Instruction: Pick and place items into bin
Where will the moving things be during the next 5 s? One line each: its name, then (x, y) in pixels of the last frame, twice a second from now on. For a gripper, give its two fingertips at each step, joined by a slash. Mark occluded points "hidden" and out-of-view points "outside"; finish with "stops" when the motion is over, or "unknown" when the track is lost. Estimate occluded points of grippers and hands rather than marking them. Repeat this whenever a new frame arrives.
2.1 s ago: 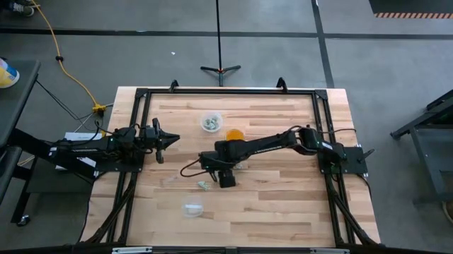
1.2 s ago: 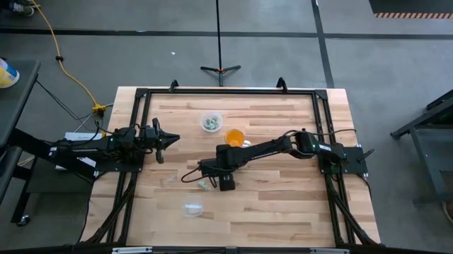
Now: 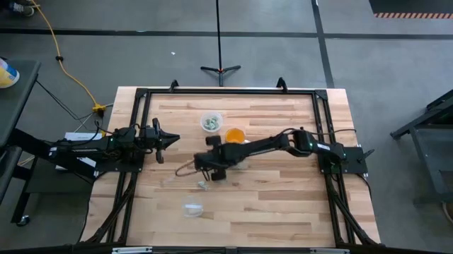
robot's right gripper: (211, 156)/(211, 155) (207, 123)/(207, 123) (207, 127)/(207, 122) (221, 171)/(218, 163) (238, 171)/(237, 165) (238, 169)/(237, 162) (239, 170)/(238, 165) (238, 170)/(236, 164) (238, 168)/(238, 165) (219, 149)/(219, 149) (209, 127)/(209, 125)

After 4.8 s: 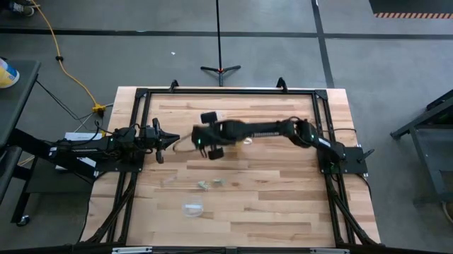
robot's left gripper: (179, 135)/(180, 138) (179, 135)/(180, 138) (180, 136)/(180, 139) (180, 139)/(180, 142) (180, 140)/(180, 143) (178, 135)/(178, 138) (178, 134)/(178, 139) (208, 144)/(205, 156) (221, 169)/(219, 179) (222, 174)/(222, 183) (220, 178)/(220, 187)
robot's right gripper: (206, 133)/(206, 133) (210, 125)/(211, 119) (207, 150)/(206, 142) (239, 147)/(240, 144) (278, 132)/(280, 129) (282, 134)/(283, 130) (281, 135)/(282, 131) (280, 136)/(282, 133) stops

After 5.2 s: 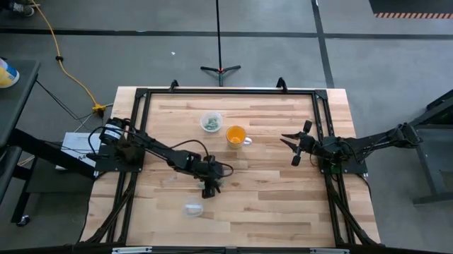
green wrapped candy: (219, 181) (219, 181) (208, 195) (200, 200) (195, 199) (194, 205) (194, 205) (194, 205) (194, 205) hidden hidden
robot's left gripper: (220, 178)/(220, 186) (221, 181)/(221, 182) (212, 194)/(212, 195) (197, 202)/(197, 204) (201, 189)/(201, 200) (205, 172)/(203, 182) (205, 179)/(204, 186) (206, 182)/(205, 188) (206, 185)/(205, 187) (206, 183)/(206, 184) (204, 193)/(204, 195)

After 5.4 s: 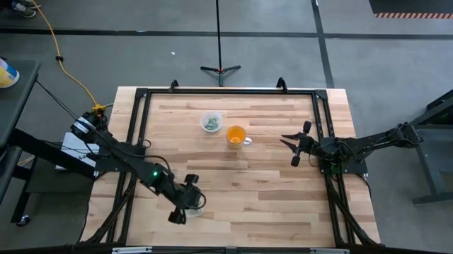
green wrapped candy: hidden hidden (215, 200) (215, 200) (214, 200) hidden hidden hidden (194, 210) stops
robot's left gripper: (199, 204)/(198, 206) (200, 197)/(198, 205) (216, 192)/(215, 201) (217, 193)/(217, 204) (218, 196)/(217, 201) (218, 189)/(217, 192) (202, 202)/(201, 204) (194, 196)/(194, 205) (201, 165)/(203, 172) (199, 153)/(199, 157) (182, 151)/(182, 153)

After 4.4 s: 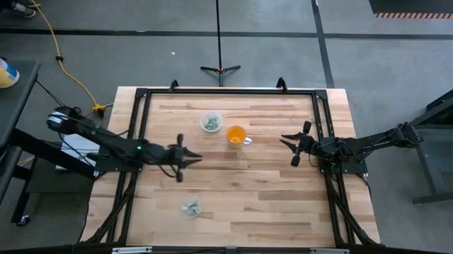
robot's left gripper: (203, 156)/(203, 160) (184, 152)/(184, 153) (178, 152)/(178, 153) (178, 152)/(178, 153) (178, 155)/(178, 156) (178, 155)/(177, 156) (179, 150)/(177, 160) stops
robot's right gripper: (280, 139)/(281, 136) (282, 136)/(283, 133) (286, 138)/(286, 135) (285, 145)/(286, 142) stops

